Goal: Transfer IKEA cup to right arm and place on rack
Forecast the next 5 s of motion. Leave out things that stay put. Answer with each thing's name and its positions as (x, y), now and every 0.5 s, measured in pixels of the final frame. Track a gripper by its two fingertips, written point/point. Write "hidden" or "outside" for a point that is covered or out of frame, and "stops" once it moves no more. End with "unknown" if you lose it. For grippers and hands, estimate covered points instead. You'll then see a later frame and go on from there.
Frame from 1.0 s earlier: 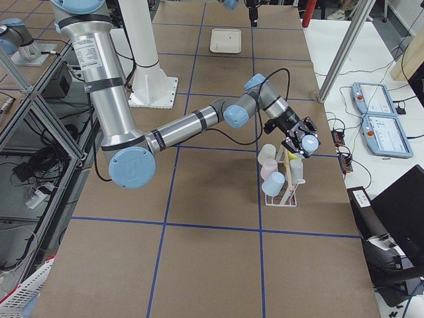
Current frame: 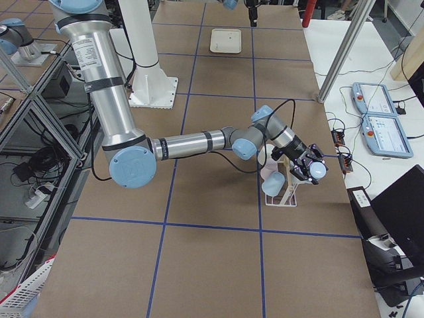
light blue cup: (317, 170) (315, 173) (313, 177) (308, 182) (302, 187) (299, 191) stops
robot's left gripper: (253, 27)/(255, 27) (253, 26)/(255, 27) (253, 26)/(255, 27) (253, 26)/(255, 27) (253, 26)/(255, 27) (253, 26)/(255, 26) (253, 26)/(255, 26) (254, 25)/(256, 25) (256, 21)/(258, 21) (258, 10)/(258, 13) (251, 2)/(249, 6)
robot's right gripper: (317, 183)/(325, 171) (316, 187)/(324, 175) (313, 189)/(322, 177) (312, 189)/(321, 177) (311, 190)/(320, 178) (309, 191)/(320, 177) (310, 183)/(322, 167) (304, 175)/(321, 160) (288, 163)/(310, 159) (277, 141)/(295, 150) (271, 137)/(284, 151)

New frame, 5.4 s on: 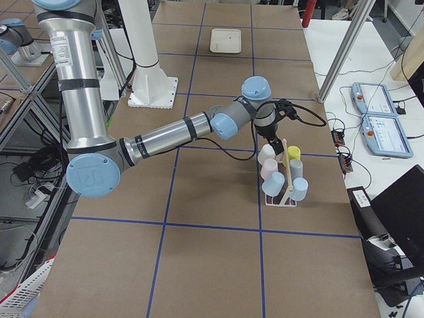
robot's right gripper: (266, 138)/(278, 153) (262, 142)/(270, 160) (244, 170)/(251, 190) (220, 196)/(225, 218) (206, 204)/(209, 227) (205, 205)/(206, 229) (206, 204)/(207, 228) (207, 202)/(208, 226) (208, 199)/(210, 223) (211, 195)/(212, 218) (215, 192)/(215, 215)

